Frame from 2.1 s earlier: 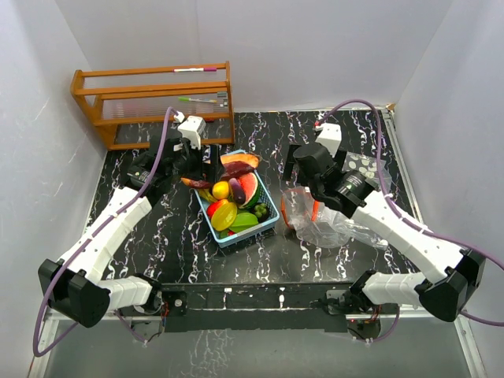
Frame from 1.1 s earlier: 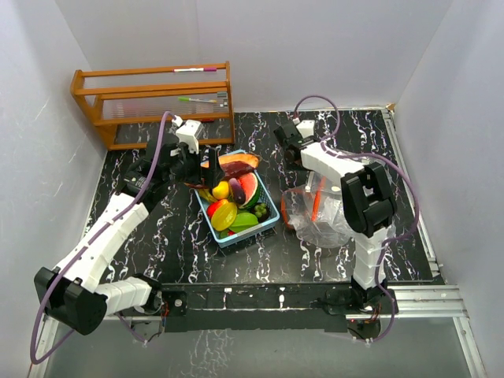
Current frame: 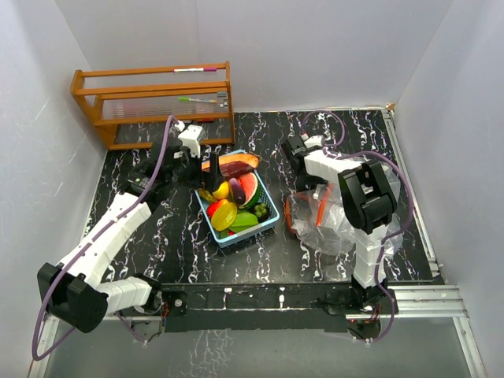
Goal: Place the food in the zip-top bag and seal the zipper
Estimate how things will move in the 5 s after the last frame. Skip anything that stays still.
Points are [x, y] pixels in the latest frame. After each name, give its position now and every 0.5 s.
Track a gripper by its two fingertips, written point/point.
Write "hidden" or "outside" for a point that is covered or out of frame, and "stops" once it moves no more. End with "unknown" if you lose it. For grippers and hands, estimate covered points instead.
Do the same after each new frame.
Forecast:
clear zip-top bag with white dots: [348, 178] [347, 181] [341, 178] [317, 164] [306, 173] [296, 174] [294, 175] [294, 175] [291, 178] [290, 176] [283, 166]
robot's left gripper: [198, 173]/[224, 179] [198, 174]/[223, 180] [205, 174]/[230, 179] [236, 168]/[250, 167] [252, 165]/[262, 161] [258, 163]/[268, 159] [261, 156]/[268, 152] [260, 157]/[267, 154] [261, 160]/[268, 158] [264, 158]/[265, 158] [254, 155]/[255, 155]
robot's right gripper: [318, 183]/[327, 182] [326, 172]/[328, 172] [318, 156]/[320, 156] [303, 158]/[305, 158] [289, 166]/[291, 166] [281, 168]/[283, 168] [277, 171]/[279, 171] [277, 170]/[279, 170] [276, 172]/[278, 172] [281, 170]/[283, 170] [313, 149]/[315, 149]

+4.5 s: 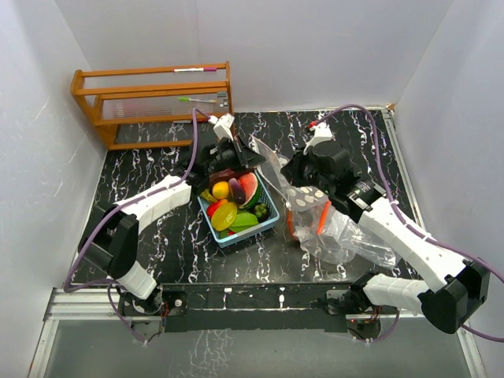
clear zip-top bag with white dots: [290, 176] [283, 165] [274, 163] [265, 165] [265, 165] [265, 164] [268, 158] [258, 159] [250, 163] [198, 166] [157, 171]
robot's left gripper: [264, 159]/[264, 159] [254, 155]/[254, 155] [253, 157]/[253, 158] [257, 144]/[258, 144] [259, 146]/[260, 146] [259, 145]/[260, 145] [242, 150]/[242, 151] [236, 145]/[236, 145] [241, 139]/[242, 139] [184, 115]/[185, 115] [132, 135]/[133, 135]
robot's right gripper: [282, 169]/[284, 169] [314, 149]/[317, 149] [286, 154]/[301, 152] [261, 160]/[278, 154] [259, 160]/[278, 156] [275, 157]/[278, 156] [309, 147]/[312, 147] [285, 151]/[300, 151] [271, 152]/[296, 148] [269, 165]/[293, 160] [248, 173]/[275, 167]

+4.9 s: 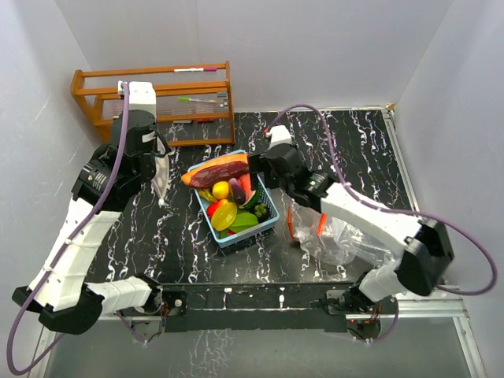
clear zip-top bag with white dots: [157, 169] [155, 182] [156, 185] [156, 186] [156, 189] [157, 191] [157, 193] [157, 194] stops
orange and dark red food slice: [220, 170] [220, 170] [220, 170] [220, 170] [218, 170] [216, 169] [221, 168] [224, 169] [224, 169] [226, 167] [233, 161]
robot's left gripper: [137, 132]/[138, 132] [135, 147]/[136, 147] [136, 149]/[137, 149] [138, 151]/[139, 152] [139, 154]/[140, 155] [139, 156]/[140, 156] [140, 157]/[141, 157] [141, 159]/[142, 159] stops
robot's right gripper: [252, 175]/[280, 169] [253, 165]/[275, 165] [243, 173]/[260, 173] [239, 168]/[254, 169] [238, 164]/[251, 166] [243, 161]/[246, 161] [246, 156]/[251, 157] [246, 163]/[258, 166] [249, 157]/[261, 162] [253, 161]/[258, 163] [259, 150]/[262, 151]

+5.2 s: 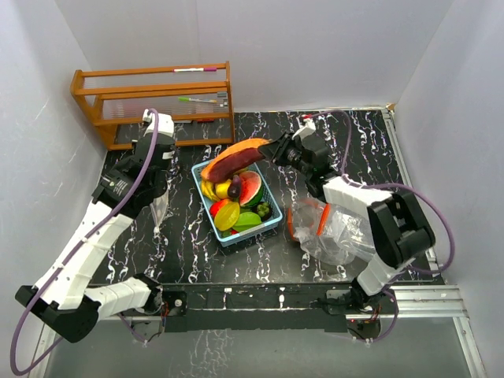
clear zip-top bag with white dots: [158, 198] [174, 186] [189, 177] [196, 174] [196, 171] [195, 168] [194, 166] [193, 165] [191, 166] [191, 170] [197, 177]
orange and dark red food slice: [236, 159] [247, 148] [253, 161] [250, 165] [244, 161] [238, 157] [226, 161] [212, 169] [199, 172] [193, 170] [201, 179]
robot's left gripper: [144, 161]/[145, 161] [167, 154]/[168, 154] [186, 146]/[187, 146] [193, 146]/[194, 146] [195, 147]/[196, 148] [193, 146]/[194, 146] [194, 146]/[195, 146] [198, 139]/[199, 140] [203, 144]/[204, 144] [205, 156]/[206, 157] [209, 159]/[210, 159]
robot's right gripper: [261, 147]/[264, 147] [284, 130]/[287, 130] [290, 149]/[292, 148] [282, 149]/[284, 148] [270, 147]/[272, 147] [266, 146]/[269, 145] [264, 143]/[268, 143] [224, 160]/[227, 159] [215, 158]/[219, 156] [215, 153]/[219, 152] [217, 163]/[223, 162]

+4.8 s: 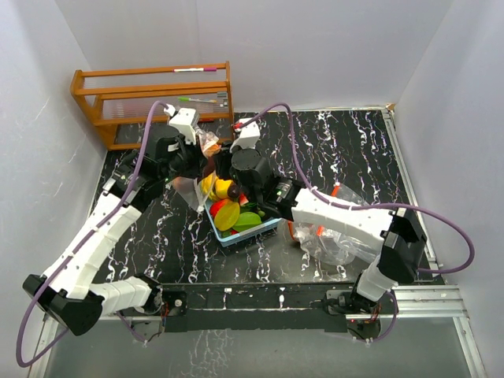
clear zip-top bag with white dots: [194, 171] [201, 190] [203, 191] [205, 188] [206, 185] [203, 181] [198, 180] [195, 186] [194, 202] [189, 194] [185, 203]
orange and dark red food slice: [197, 172] [208, 192] [210, 194] [213, 191] [214, 189] [210, 186] [198, 183] [191, 188] [198, 208] [185, 191] [178, 203]
robot's left gripper: [207, 161]/[208, 161] [214, 164]/[215, 164] [217, 167]/[218, 167] [216, 162]/[217, 162] [214, 162]/[215, 162] [209, 160]/[210, 160] [191, 154]/[192, 155] [162, 148]/[163, 149] [160, 165]/[161, 165] [158, 161]/[159, 161] [162, 172]/[163, 172]
robot's right gripper: [215, 155]/[219, 154] [211, 174]/[229, 170] [226, 178]/[249, 173] [236, 202]/[255, 198] [227, 201]/[241, 199] [226, 198]/[227, 198] [215, 173]/[216, 172] [229, 185]/[231, 185] [202, 176]/[203, 176] [208, 187]/[210, 186] [227, 198]/[250, 195]

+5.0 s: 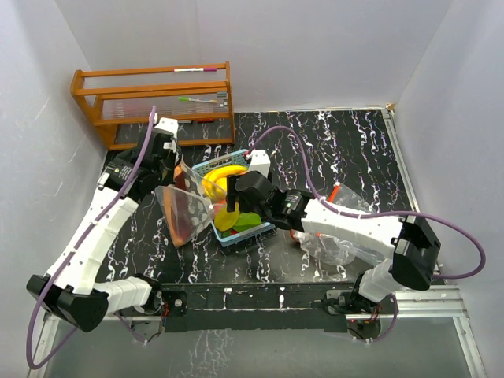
clear zip-top bag with white dots: [185, 205] [187, 206] [183, 206] [181, 205] [181, 206] [181, 208] [182, 208] [182, 207] [180, 204] [178, 201] [176, 198]
purple toy eggplant: [234, 188] [234, 188] [234, 188] [234, 188] [234, 188] [235, 188] [228, 176] [220, 164] [214, 171] [208, 178] [203, 183]
robot's right gripper: [228, 197]/[252, 194] [220, 193]/[242, 187] [229, 176]/[252, 174] [231, 185]/[253, 183] [222, 191]/[246, 189] [228, 195]/[242, 194] [236, 185]/[250, 184] [216, 185]/[227, 178] [200, 208]/[212, 201] [223, 202]/[235, 194] [211, 215]/[224, 208]

